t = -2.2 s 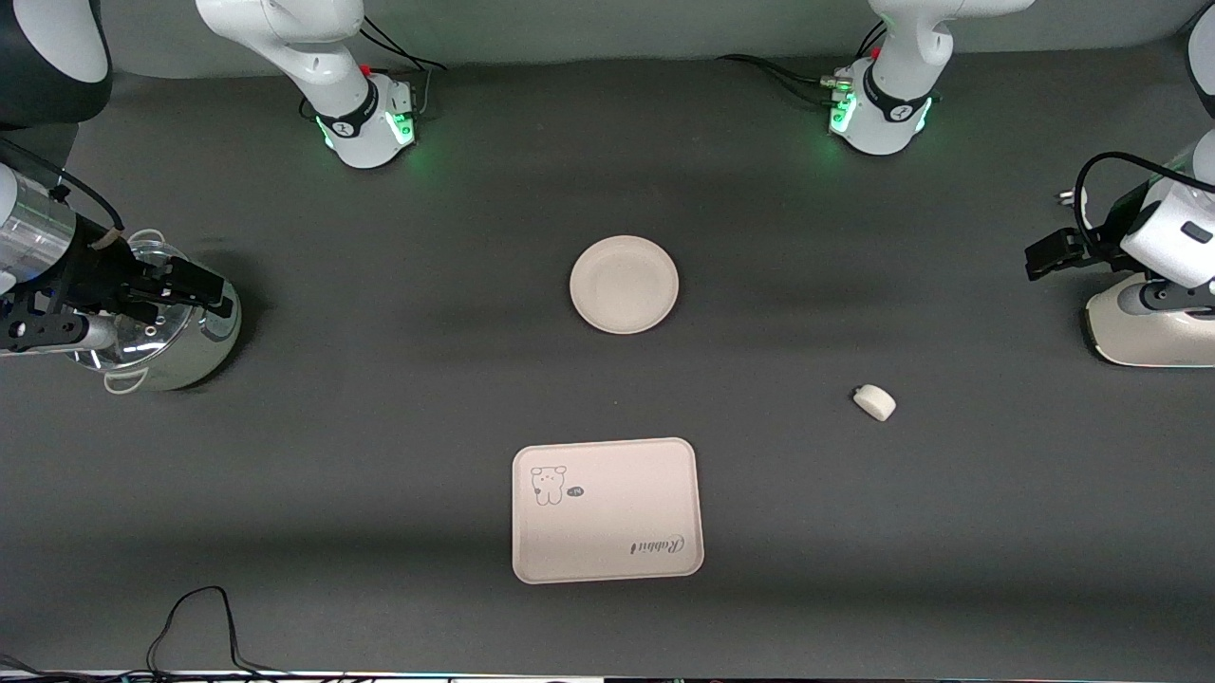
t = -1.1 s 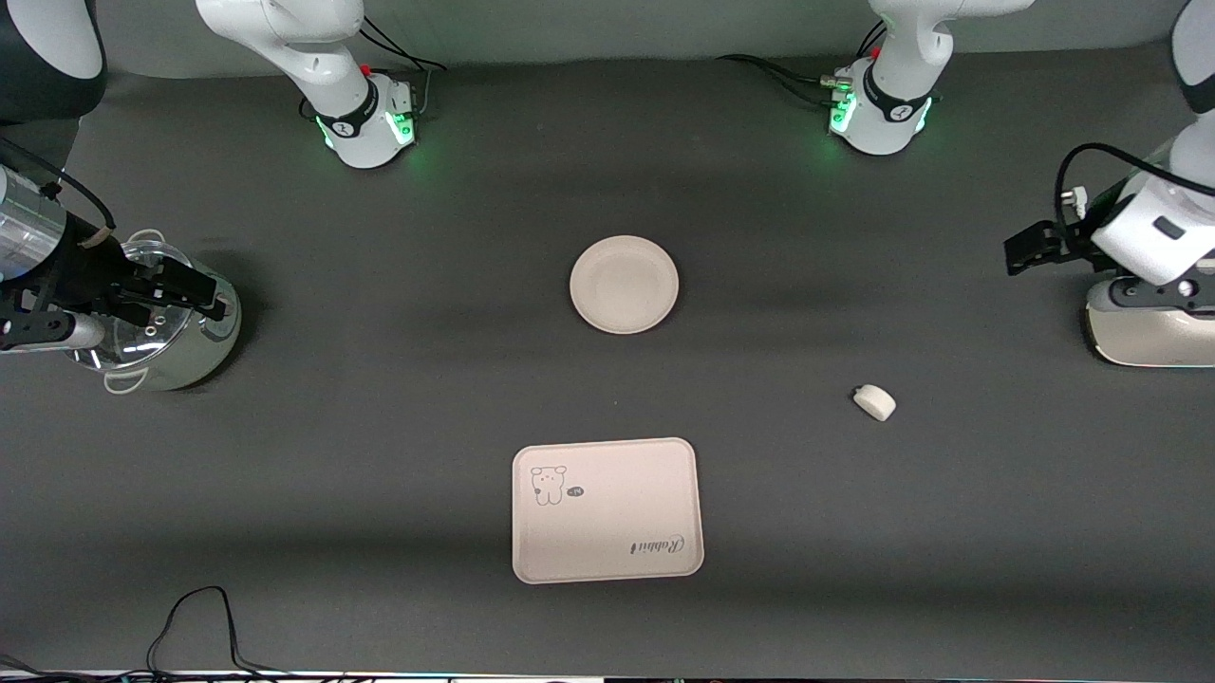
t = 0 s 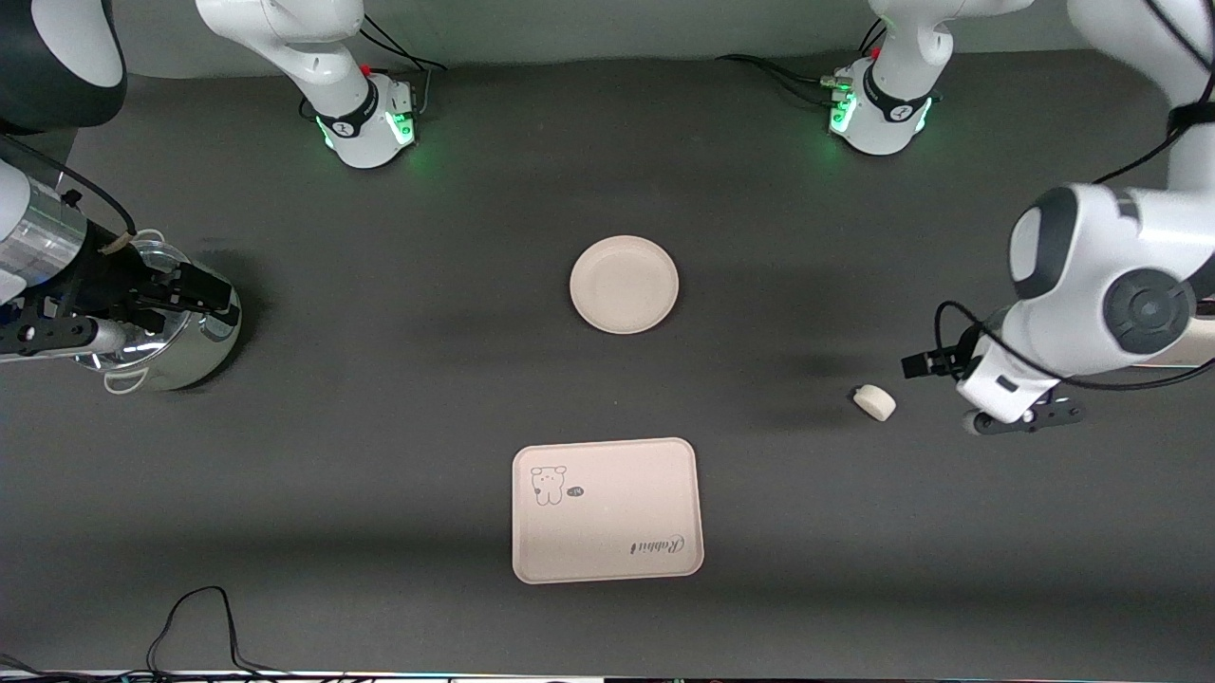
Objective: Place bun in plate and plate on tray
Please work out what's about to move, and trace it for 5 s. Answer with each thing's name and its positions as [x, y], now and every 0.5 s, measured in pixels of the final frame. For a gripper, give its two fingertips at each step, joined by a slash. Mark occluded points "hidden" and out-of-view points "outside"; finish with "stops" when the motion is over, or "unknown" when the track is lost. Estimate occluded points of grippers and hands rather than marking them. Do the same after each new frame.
white bun: [873, 402] [873, 402] [873, 402] [874, 403] [881, 404] [912, 401] [959, 329] [930, 279] [780, 307] hidden hidden
robot's left gripper: [913, 369]/[974, 360] [875, 390]/[925, 378] [856, 399]/[901, 387] [854, 400]/[897, 387] [868, 398]/[878, 395] [895, 391]/[903, 388] [970, 303]/[984, 301] [916, 256]/[932, 254] [712, 307]/[726, 303] [628, 279]/[643, 276] [614, 286]/[628, 284]

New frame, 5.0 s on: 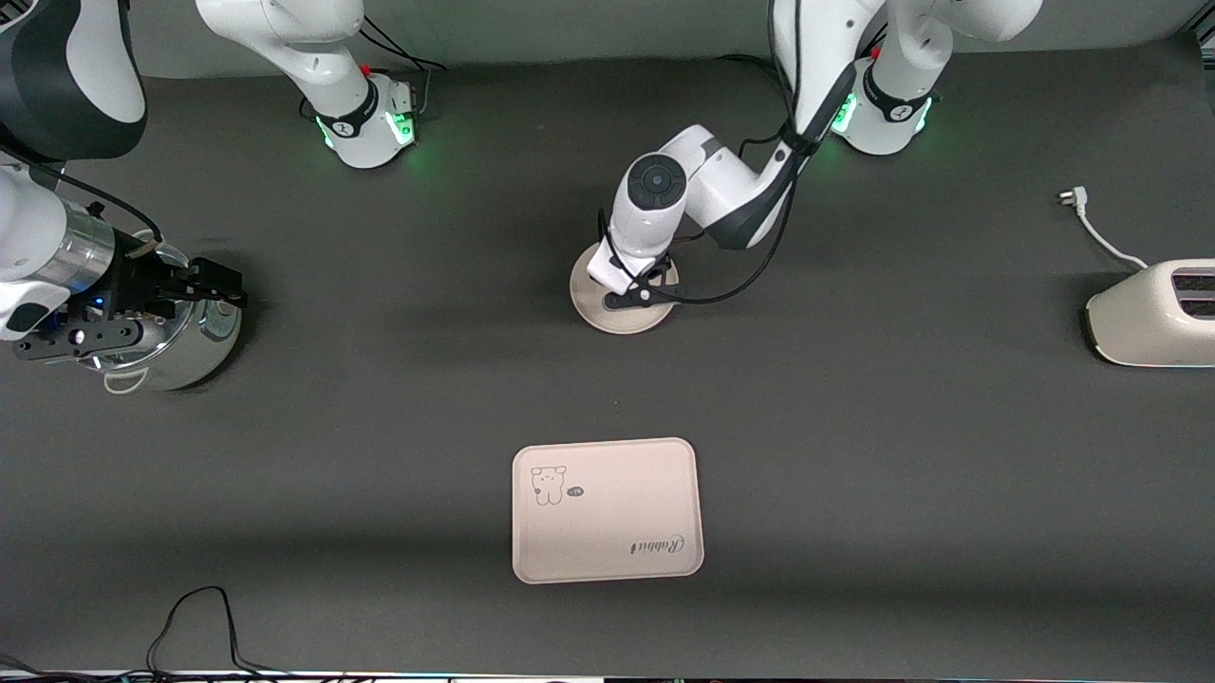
robot's left gripper: [614, 285]/[629, 283] [608, 287]/[627, 285] [594, 288]/[639, 281] [637, 309]/[689, 294] [834, 346]/[894, 332] [1005, 332]/[1075, 319] [1066, 292]/[1147, 279] [1047, 299]/[1125, 287] stops
robot's right gripper: [177, 311]/[243, 301] [176, 310]/[243, 301] [178, 307]/[243, 297] [183, 307]/[248, 296] [181, 307]/[247, 296] [181, 307]/[247, 296] [186, 306]/[251, 295] [189, 307]/[254, 295] [129, 301]/[194, 295] [193, 295]/[258, 289] [187, 295]/[251, 291]

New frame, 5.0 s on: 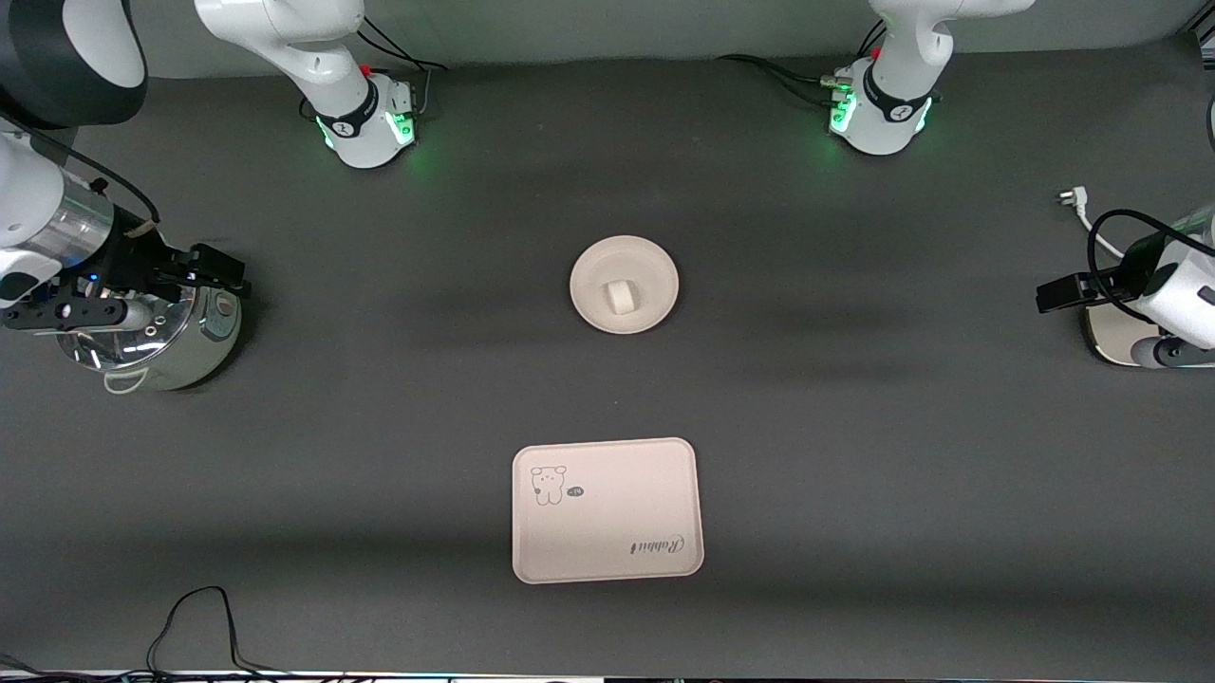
white bun: [621, 298] [621, 298] [621, 298] [621, 298] [621, 298] [622, 300] [625, 325] [615, 415] [615, 495] [615, 514] [615, 514]
round beige plate: [623, 285] [623, 285] [623, 285] [623, 285] [623, 285] [624, 287] [629, 313] [622, 400] [622, 482] [623, 501] [623, 501]
robot's right gripper: [183, 296]/[247, 292] [355, 294]/[415, 286] [511, 283]/[558, 270] [530, 290]/[573, 280] [553, 294]/[588, 286] [573, 297]/[579, 296] [583, 309]/[586, 308] [561, 411]/[564, 411] [565, 494]/[567, 494] [544, 509]/[573, 505] [430, 466]/[490, 455]

